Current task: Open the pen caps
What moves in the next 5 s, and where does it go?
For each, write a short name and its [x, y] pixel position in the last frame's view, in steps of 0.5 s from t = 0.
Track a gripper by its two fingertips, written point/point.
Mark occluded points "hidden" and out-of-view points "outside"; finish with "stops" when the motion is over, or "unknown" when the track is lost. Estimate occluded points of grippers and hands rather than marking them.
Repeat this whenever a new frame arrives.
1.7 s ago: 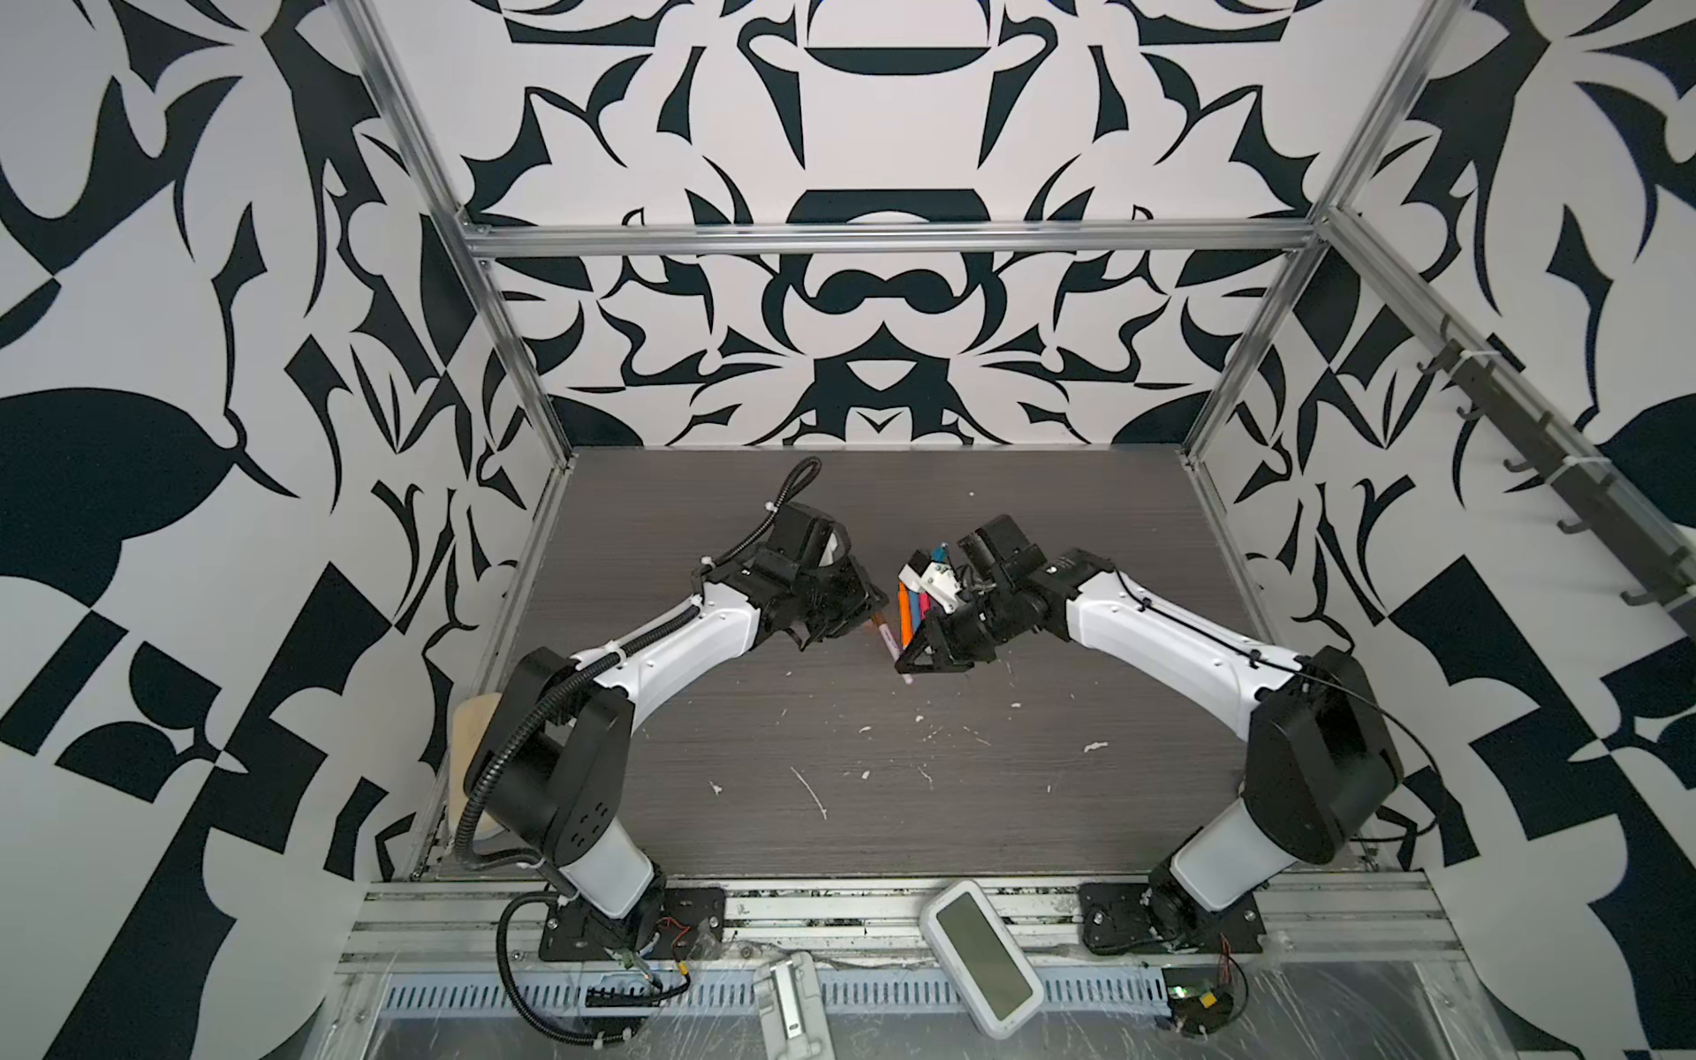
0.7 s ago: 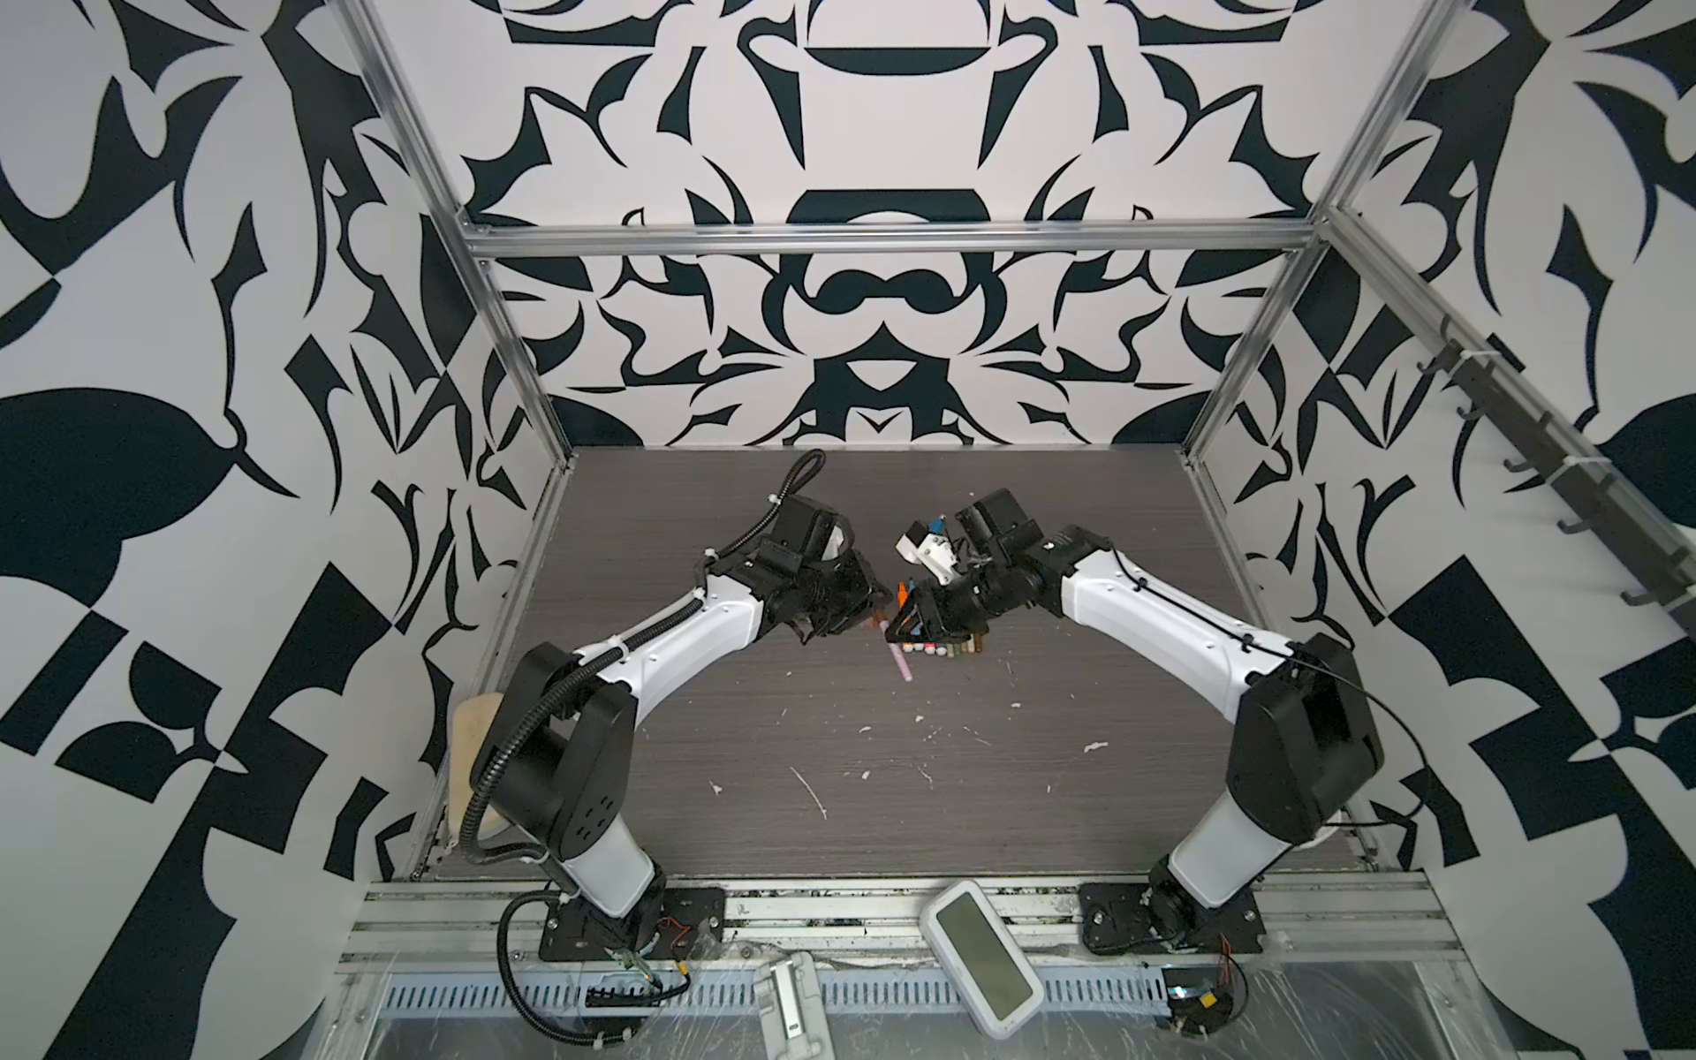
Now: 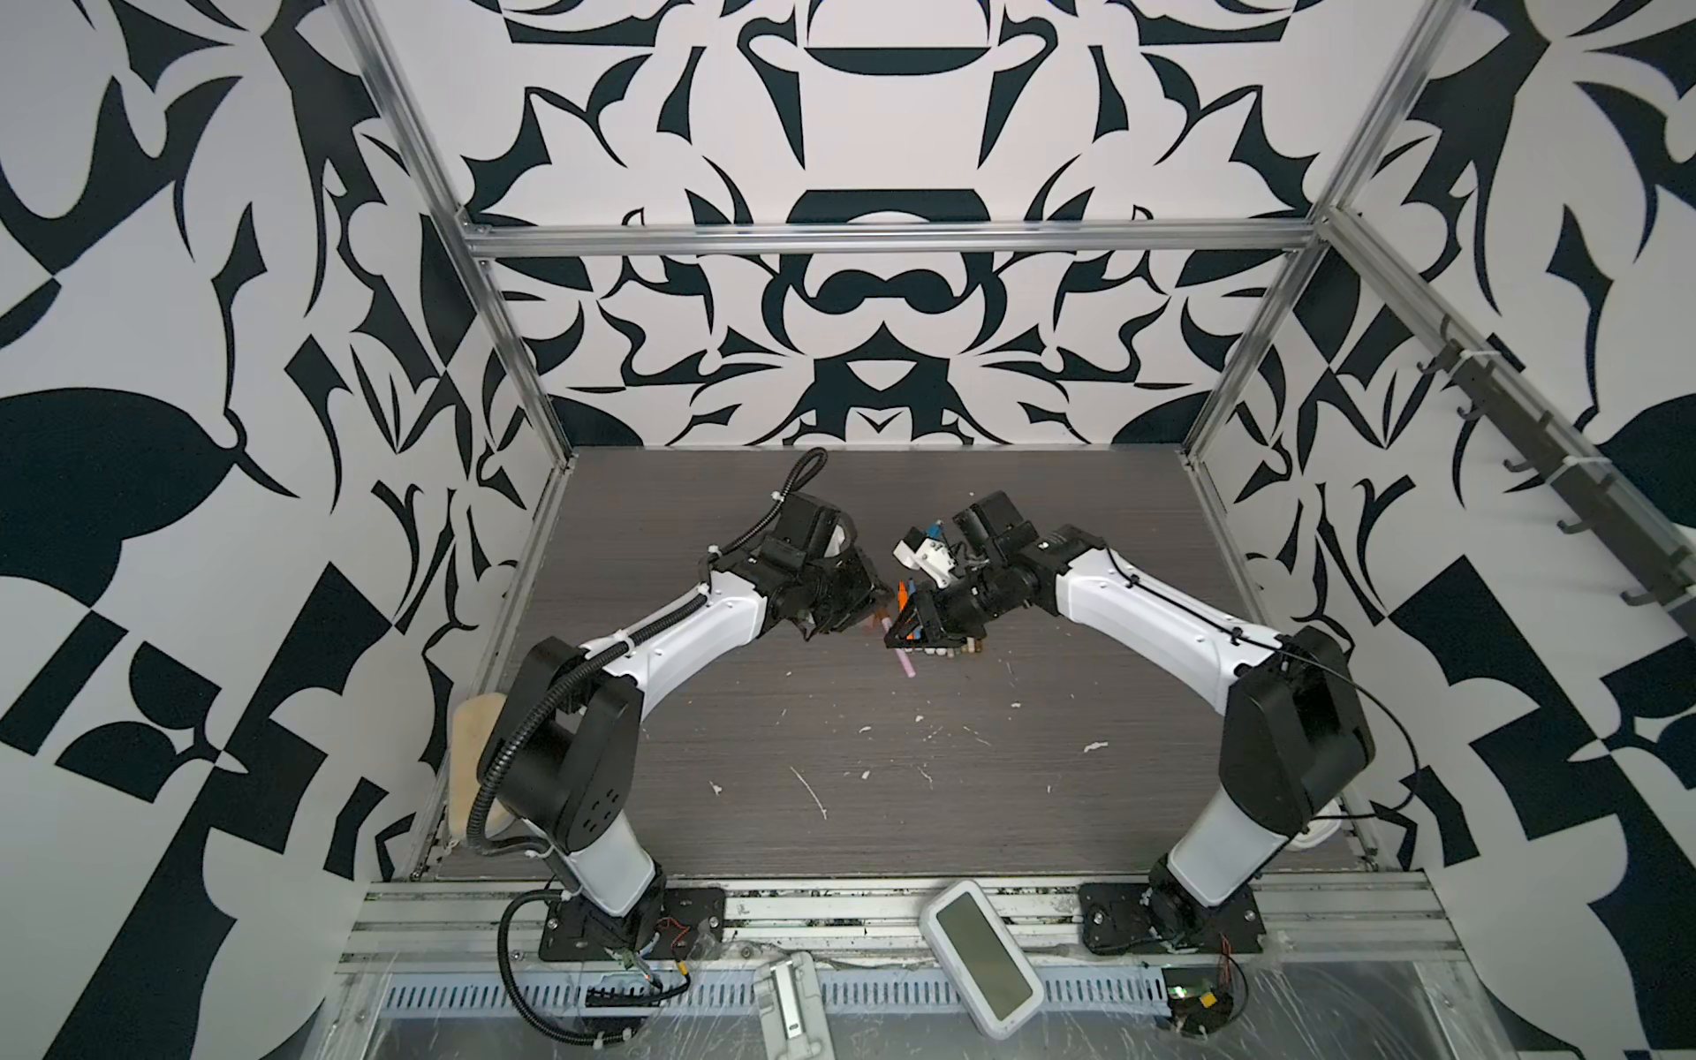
pink pen: [898, 649] [902, 645] [929, 679] [952, 701] stops
brown pen cap: [882, 615] [871, 590] [806, 544] [760, 566] [761, 597] [771, 598] stops
robot's left gripper: [889, 601]/[894, 596] [889, 595]/[894, 591] [739, 471]/[743, 466] [759, 568]/[764, 565] [771, 603]/[777, 600] [773, 594]/[784, 589] stops
robot's right gripper: [886, 643]/[895, 644] [891, 644]/[894, 644] [941, 727]/[944, 726] [952, 712]/[955, 712] stops

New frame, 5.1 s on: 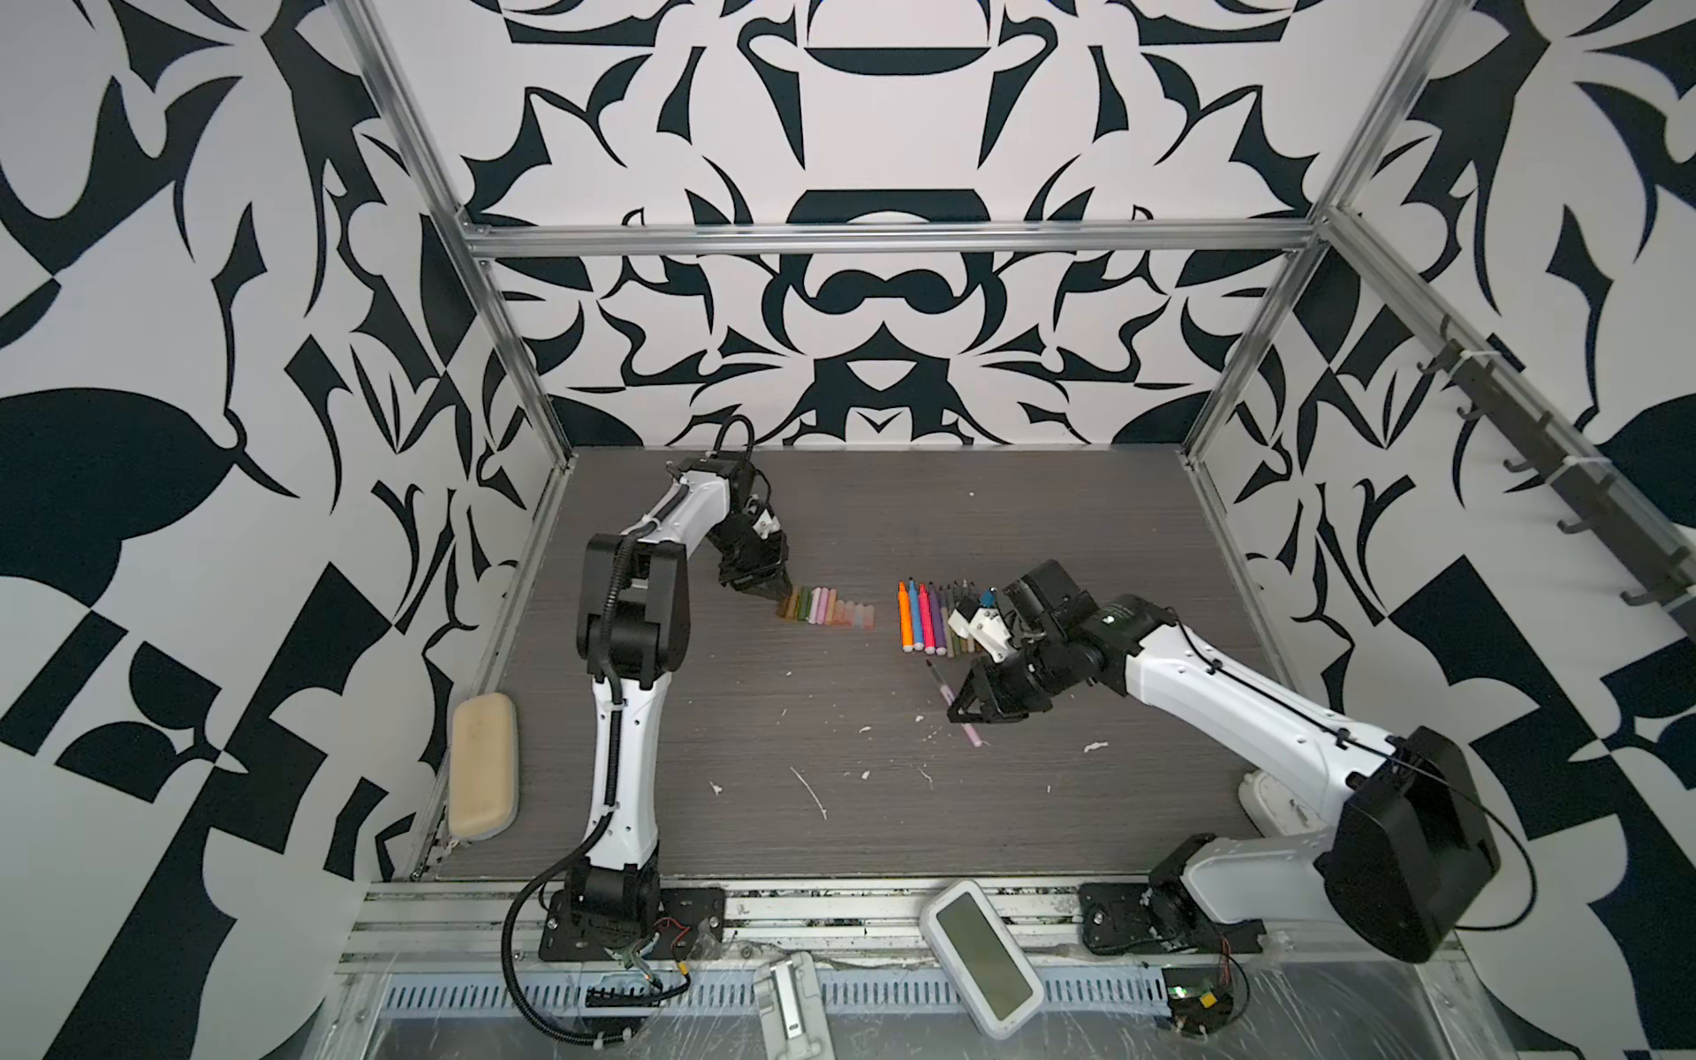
pink pen: [954, 702] [957, 702] [1010, 625] [1010, 620] [1004, 617] [999, 612] [996, 609] [996, 607] [999, 601] [995, 611] [981, 617]
robot's left gripper: [781, 596]/[791, 593] [786, 595]/[796, 591] [784, 577]/[794, 573] [766, 556]/[775, 550] [743, 541]/[753, 533] stops
robot's right gripper: [951, 716]/[954, 716] [954, 713]/[958, 713] [1002, 635]/[1005, 636] [1002, 631]/[1005, 632] [997, 627]/[1000, 628] [985, 620]/[995, 625] [971, 611]/[993, 624] [970, 609]/[996, 620] [971, 598]/[996, 611] [972, 611]/[994, 623] [978, 615]/[987, 621]

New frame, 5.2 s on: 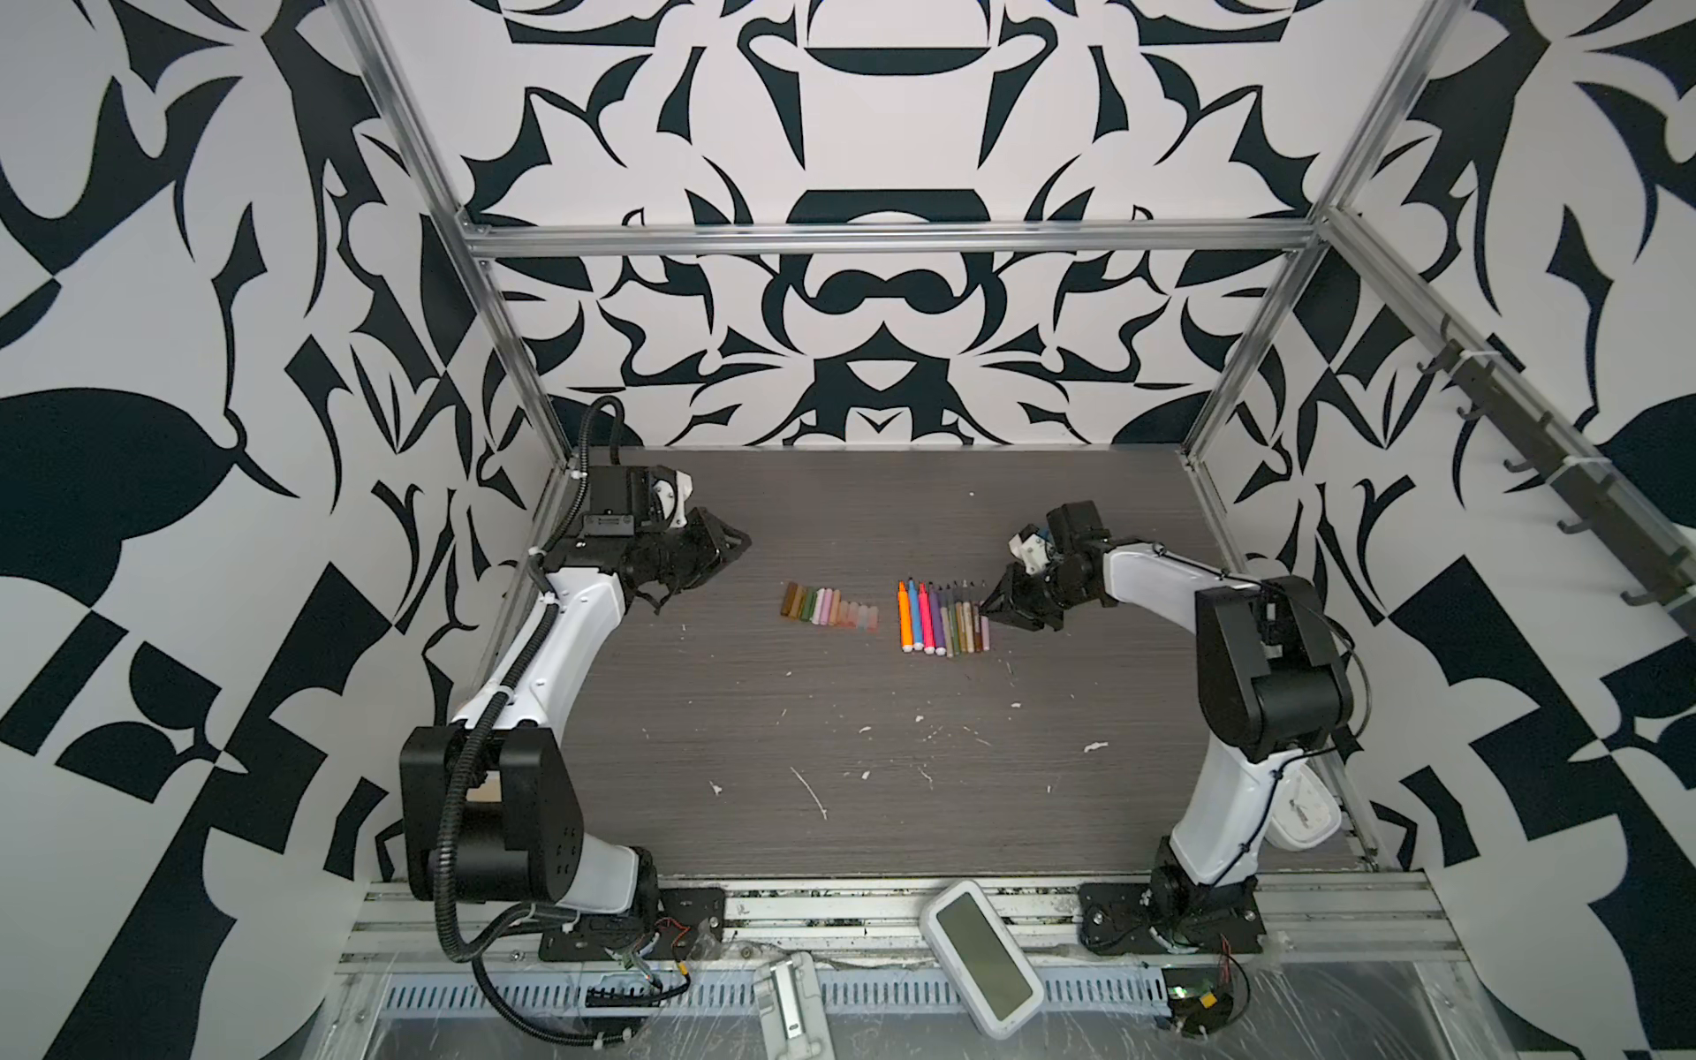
robot's left gripper: [740, 548]/[748, 541] [707, 542]/[728, 525] [645, 560]/[692, 529] [628, 558]/[679, 527] [625, 559]/[676, 527] [610, 589]/[664, 556] [555, 653]/[614, 607] [555, 669]/[616, 627] [576, 630]/[640, 601] [591, 613]/[655, 591] [607, 607]/[670, 591]
robot's right gripper: [980, 611]/[990, 616] [1010, 590]/[1021, 594] [1005, 621]/[1011, 623] [985, 613]/[990, 615] [985, 614]/[994, 617] [1004, 594]/[1016, 597] [1066, 612]/[1126, 607] [1071, 617]/[1138, 616] stops

